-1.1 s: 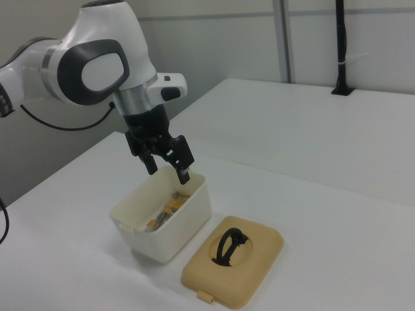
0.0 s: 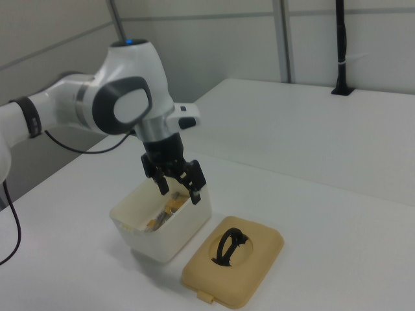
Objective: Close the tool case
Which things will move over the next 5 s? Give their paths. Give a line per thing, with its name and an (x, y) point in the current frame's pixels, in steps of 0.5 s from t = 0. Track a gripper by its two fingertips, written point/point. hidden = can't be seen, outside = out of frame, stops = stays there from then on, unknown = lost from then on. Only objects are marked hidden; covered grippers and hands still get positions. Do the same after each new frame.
tan tool case lid with black handle: (233, 261) (233, 261) (233, 261) (233, 261) (237, 262) (242, 262) (239, 243) (221, 221) (201, 208) (182, 201) (163, 195)
gripper: (196, 201)/(167, 193) (212, 222)/(184, 212) (250, 252)/(222, 241) (244, 250)/(218, 241) (232, 246)/(222, 243) (234, 245)/(231, 244) (235, 224)/(232, 223) (218, 200)/(215, 198) (187, 186)/(185, 184) (163, 178)/(160, 177) (152, 175)/(149, 174)

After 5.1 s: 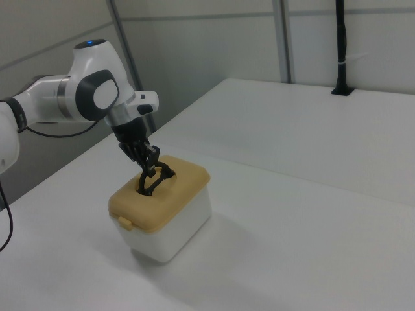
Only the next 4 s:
gripper: (153, 175)/(150, 174) (154, 174)/(151, 173) (149, 175)/(146, 174) (149, 175)/(146, 174) (152, 176)/(149, 175) (158, 179)/(148, 177) (167, 164)/(145, 158) (172, 159)/(145, 150) (164, 163)/(138, 154)

